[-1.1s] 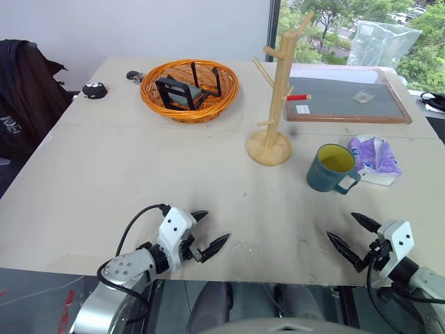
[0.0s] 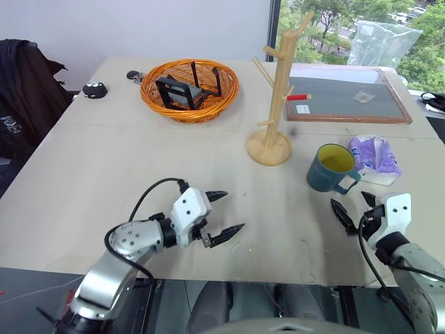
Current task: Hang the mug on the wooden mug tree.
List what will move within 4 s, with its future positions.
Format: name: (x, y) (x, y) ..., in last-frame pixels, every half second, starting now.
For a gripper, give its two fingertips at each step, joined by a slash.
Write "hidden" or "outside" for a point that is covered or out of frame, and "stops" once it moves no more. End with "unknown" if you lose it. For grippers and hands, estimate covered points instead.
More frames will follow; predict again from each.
teal mug with yellow interior: (332, 168) (332, 174) (332, 180) (334, 160) (328, 131) (316, 121) (304, 121) (293, 121) (286, 122)
left gripper: (228, 193)/(245, 224) (241, 181)/(256, 214) (249, 173)/(264, 207) (252, 152)/(272, 183) (239, 129)/(266, 153) (225, 119)/(257, 141) (223, 127)/(254, 149) (224, 144)/(252, 166) (225, 170)/(250, 191)
right gripper: (361, 191)/(331, 198) (361, 182)/(339, 186) (358, 176)/(348, 180) (344, 138)/(341, 143) (328, 99)/(327, 106) (315, 89)/(314, 96) (321, 106)/(319, 119) (338, 134)/(335, 158) (331, 168)/(325, 195)

